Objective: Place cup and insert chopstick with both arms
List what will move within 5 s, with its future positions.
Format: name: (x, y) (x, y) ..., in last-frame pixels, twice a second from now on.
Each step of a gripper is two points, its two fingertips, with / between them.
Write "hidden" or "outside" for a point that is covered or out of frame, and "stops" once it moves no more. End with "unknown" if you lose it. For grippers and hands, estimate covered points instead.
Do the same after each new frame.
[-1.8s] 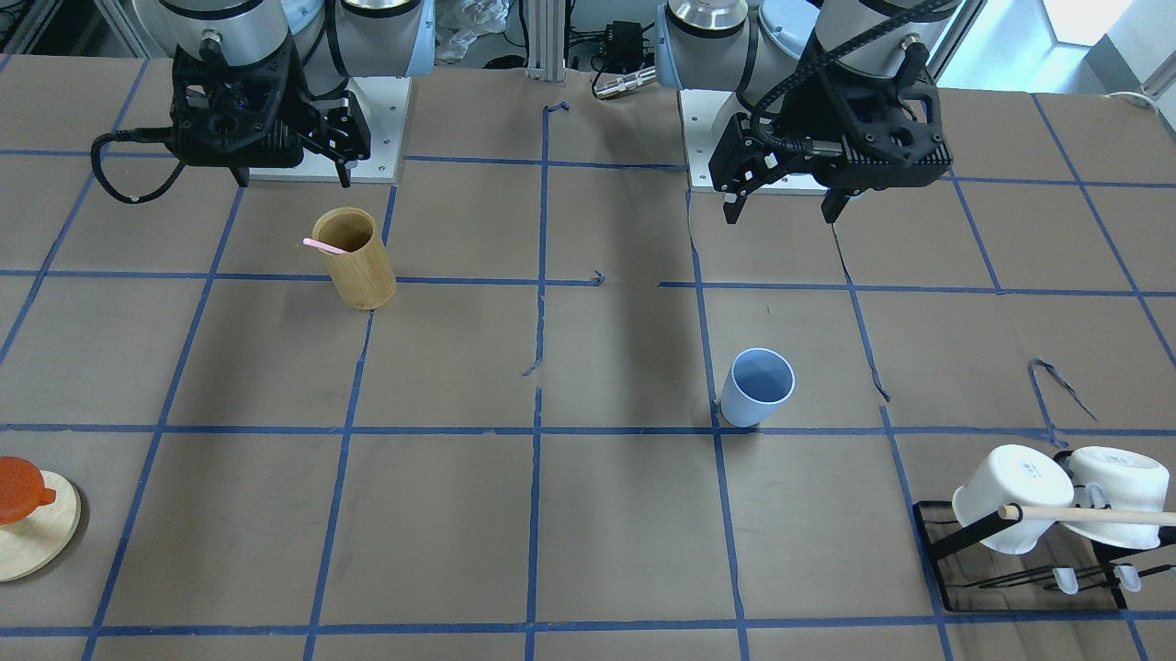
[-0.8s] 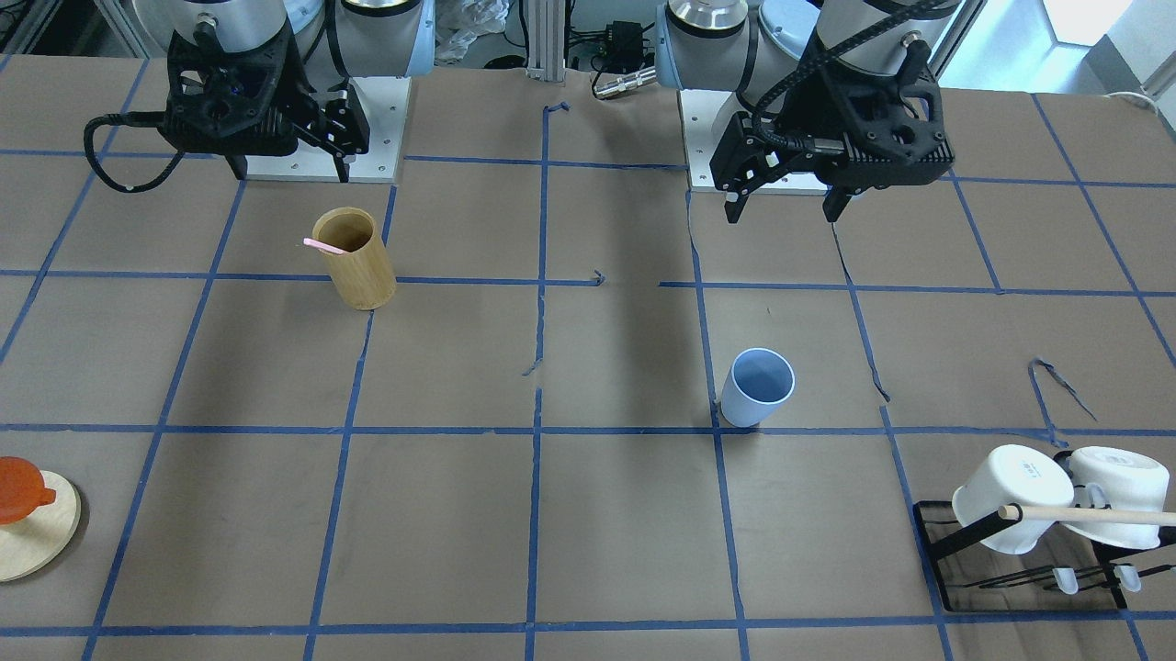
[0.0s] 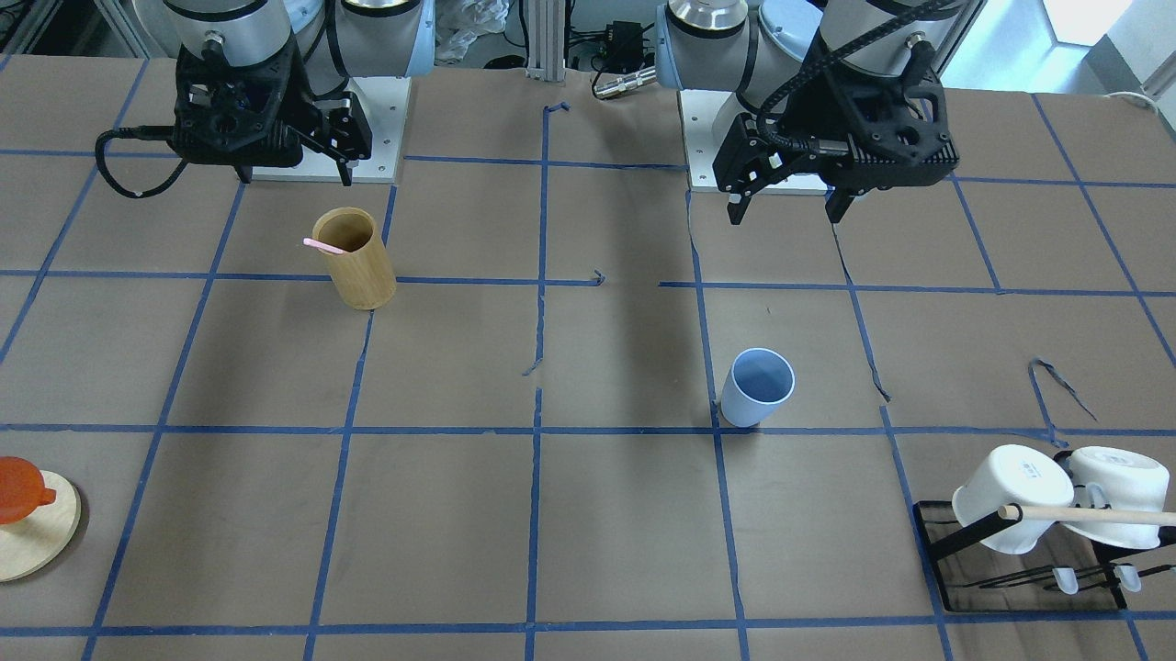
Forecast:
robot's left gripper: (827, 216)/(737, 218) (828, 216)/(739, 218) (827, 216)/(738, 218) (828, 217)/(739, 220) (818, 229)/(732, 232) (784, 293)/(709, 297) (760, 312)/(698, 317) (771, 344)/(711, 348) (764, 366)/(710, 367) (744, 375)/(717, 375) (731, 379)/(728, 379)
robot's right gripper: (344, 180)/(252, 177) (345, 180)/(253, 176) (339, 185)/(248, 180) (329, 203)/(237, 199) (325, 237)/(233, 232) (336, 260)/(249, 253) (345, 256)/(271, 243) (339, 252)/(290, 241) (327, 250)/(305, 245) stops

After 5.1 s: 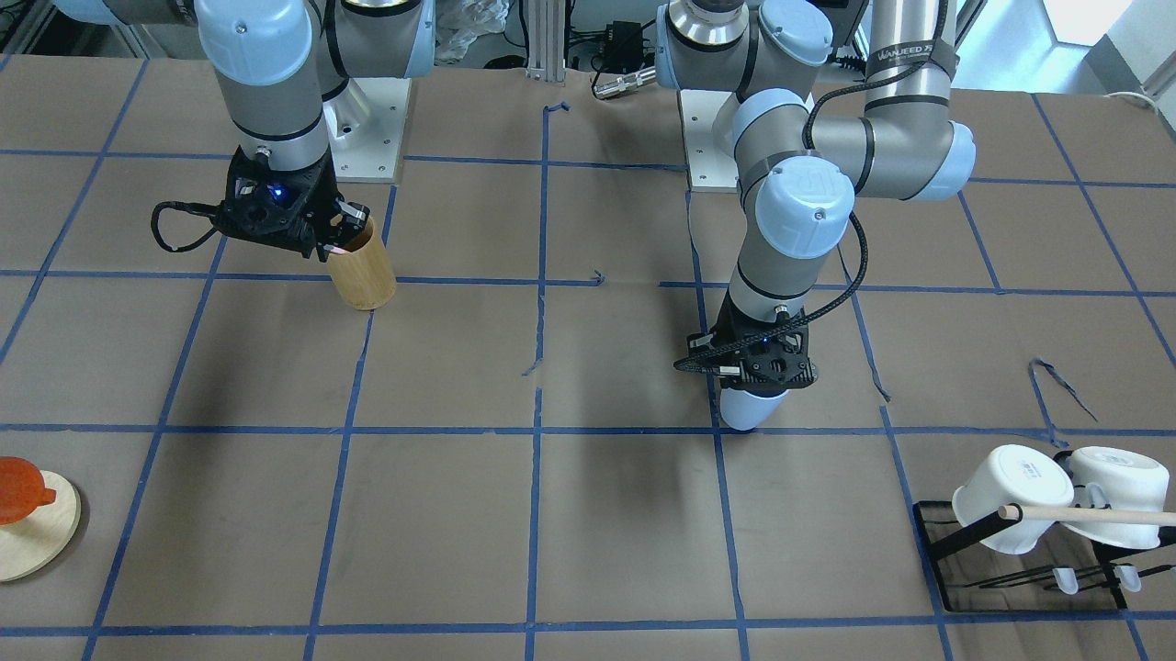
light blue cup: (753, 391) (680, 408) (612, 406) (544, 404) (534, 404) stops
pink chopstick: (338, 252) (338, 248) (337, 240) (336, 232) (334, 236) (332, 242) (368, 267) (426, 303) (485, 339) (509, 371) (503, 399)
robot's left gripper: (727, 382)/(724, 382) (622, 413)/(619, 413) (537, 412)/(534, 412) (515, 397)/(511, 398) (554, 399)/(504, 400) (629, 313)/(552, 311) (721, 229)/(645, 231) (785, 212)/(704, 213) (801, 186)/(719, 189) stops
robot's right gripper: (323, 257)/(308, 254) (318, 254)/(309, 252) (317, 249)/(308, 248) (306, 228)/(297, 226) (291, 209)/(281, 207) (286, 201)/(275, 199) (327, 280)/(316, 280) (439, 297)/(428, 298) (492, 312)/(482, 312) (496, 339)/(485, 339) (498, 344)/(467, 342)

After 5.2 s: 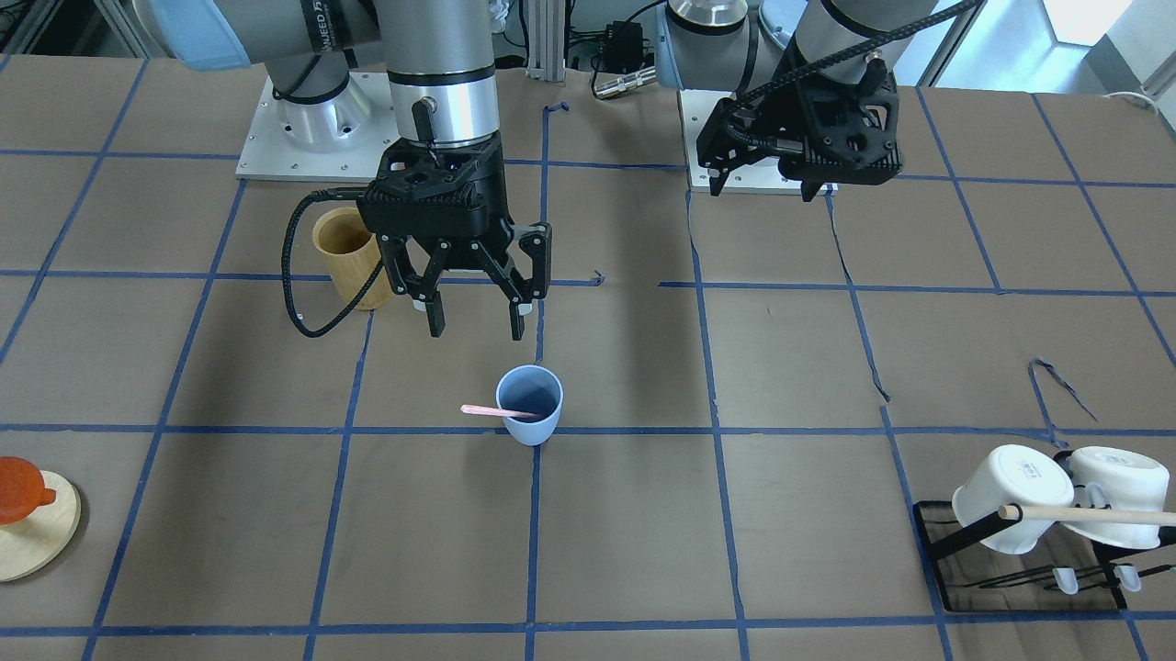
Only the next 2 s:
robot's right gripper: (514, 338)/(441, 334) (491, 302)/(397, 296) (418, 252)/(323, 246) (377, 244)/(280, 237) (354, 219)/(255, 218)

